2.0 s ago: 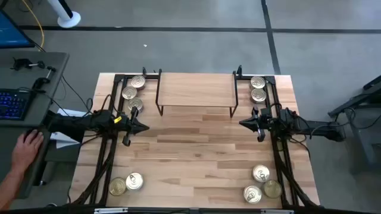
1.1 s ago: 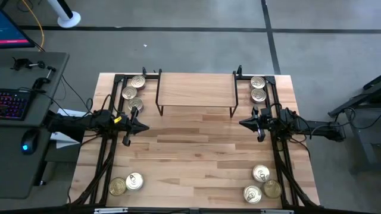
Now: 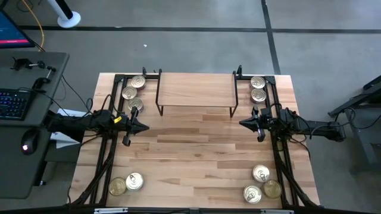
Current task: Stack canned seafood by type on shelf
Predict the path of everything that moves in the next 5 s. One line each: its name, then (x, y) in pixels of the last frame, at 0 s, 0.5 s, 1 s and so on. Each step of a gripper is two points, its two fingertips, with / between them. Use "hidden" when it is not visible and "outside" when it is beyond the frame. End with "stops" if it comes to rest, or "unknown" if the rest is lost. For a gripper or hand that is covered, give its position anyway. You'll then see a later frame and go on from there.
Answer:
blue-labeled silver can: (135, 181) (135, 181) (135, 181) (135, 181) (135, 181) (135, 181) (135, 181) (136, 181) (148, 174) (173, 157) (183, 150)
robot's left gripper: (149, 128)/(149, 128) (145, 120)/(145, 120) (153, 104)/(153, 104) (176, 128)/(176, 128) (173, 128)/(173, 128) (148, 155)/(148, 155) (131, 180)/(131, 180) (135, 184)/(135, 184) (160, 167)/(160, 167) (172, 154)/(172, 154) (174, 148)/(174, 148)
robot's right gripper: (239, 123)/(239, 123) (239, 123)/(239, 123) (239, 123)/(239, 123) (239, 123)/(239, 123) (247, 108)/(247, 108) (227, 109)/(227, 109) (198, 131)/(198, 131) (210, 149)/(210, 149) (215, 155)/(215, 155) (211, 154)/(211, 154) (198, 149)/(198, 149)

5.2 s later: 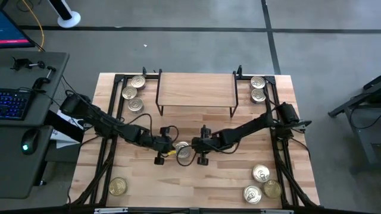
robot's left gripper: (175, 149)/(175, 149) (177, 149)/(177, 149) (179, 151)/(179, 151) (177, 152)/(177, 152) (166, 148)/(166, 148) (160, 149)/(160, 149) (154, 139)/(154, 139) (153, 137)/(153, 137) (153, 132)/(153, 132) (155, 122)/(155, 122) (158, 116)/(158, 116)
robot's right gripper: (195, 148)/(195, 148) (194, 148)/(194, 148) (193, 148)/(193, 148) (187, 151)/(187, 151) (187, 149)/(187, 149) (191, 153)/(184, 143) (188, 153)/(180, 144) (188, 157)/(180, 149) (187, 152)/(182, 147) (206, 113)/(205, 106) (222, 90)/(224, 84)

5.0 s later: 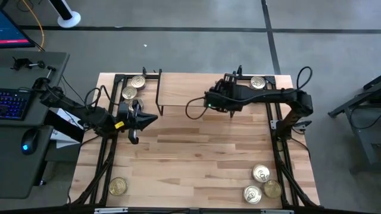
silver pull-tab can: hidden (258, 96) hidden hidden (258, 96) (258, 96) (257, 96) (251, 107) (241, 118) (227, 132) (213, 145)
robot's left gripper: (158, 116)/(158, 116) (157, 117)/(157, 117) (157, 116)/(157, 116) (156, 115)/(156, 115) (154, 110)/(154, 110) (154, 109)/(154, 109) (154, 108)/(154, 108) (154, 109)/(154, 109) (155, 109)/(155, 109) (155, 112)/(155, 112) (168, 140)/(168, 140)
robot's right gripper: (222, 90)/(224, 84) (224, 93)/(226, 84) (228, 102)/(230, 91) (257, 95)/(258, 95) (260, 97)/(260, 97) (261, 99)/(261, 99) (260, 104)/(260, 104) (254, 114)/(254, 114) (251, 122)/(251, 122) (245, 132)/(245, 132) (225, 147)/(225, 147)

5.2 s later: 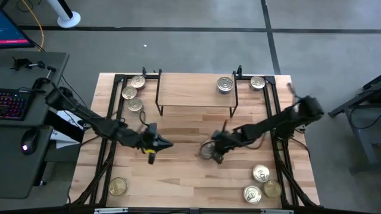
silver pull-tab can: (207, 150) (196, 156) (197, 156) (195, 158) (187, 163) (182, 167) (181, 168) hidden hidden (219, 93) (225, 82)
robot's left gripper: (174, 145)/(174, 145) (182, 153)/(182, 153) (191, 154)/(191, 154) (188, 155)/(188, 155) (179, 155)/(179, 155) (162, 147)/(162, 147) (163, 148)/(163, 148) (165, 136)/(165, 136) (156, 120)/(156, 120) (159, 112)/(159, 112) (164, 111)/(164, 111)
robot's right gripper: (212, 153)/(212, 153) (210, 153)/(210, 153) (209, 156)/(209, 156) (202, 158)/(202, 158) (195, 157)/(195, 157) (190, 165)/(186, 156) (190, 170)/(182, 159) (189, 169)/(182, 160) (191, 161)/(187, 155) (214, 107)/(214, 99) (227, 82)/(229, 76)

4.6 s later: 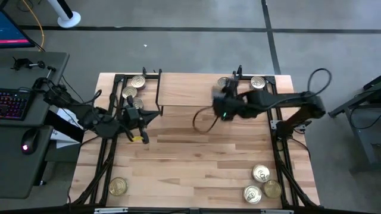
silver pull-tab can: (219, 93) (227, 79) hidden hidden (225, 79) (224, 78) (223, 80) (223, 83) stops
robot's right gripper: (221, 95)/(222, 88) (226, 82)/(228, 75) (226, 80)/(228, 71) (223, 84)/(225, 75) (225, 70)/(229, 64) (232, 64)/(232, 64) (224, 70)/(224, 70) (224, 67)/(224, 67) (232, 78)/(235, 70) (229, 87)/(228, 74) (228, 87)/(225, 74)

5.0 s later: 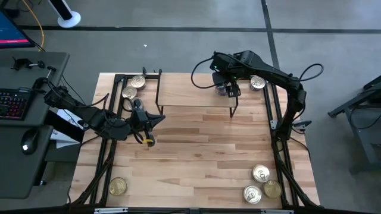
silver pull-tab can: (223, 86) (223, 84) (224, 83) (224, 83) (223, 84) (228, 82) (232, 79) (223, 81) stops
robot's left gripper: (165, 116)/(165, 116) (165, 116)/(165, 116) (166, 118)/(166, 118) (167, 128)/(167, 128) stops
robot's right gripper: (228, 87)/(225, 74) (232, 86)/(231, 72) (219, 68)/(232, 69) (220, 73)/(232, 77) (219, 76)/(230, 80) (224, 75)/(230, 77) (229, 78)/(236, 79) (223, 76)/(227, 79) (223, 78)/(227, 82) stops

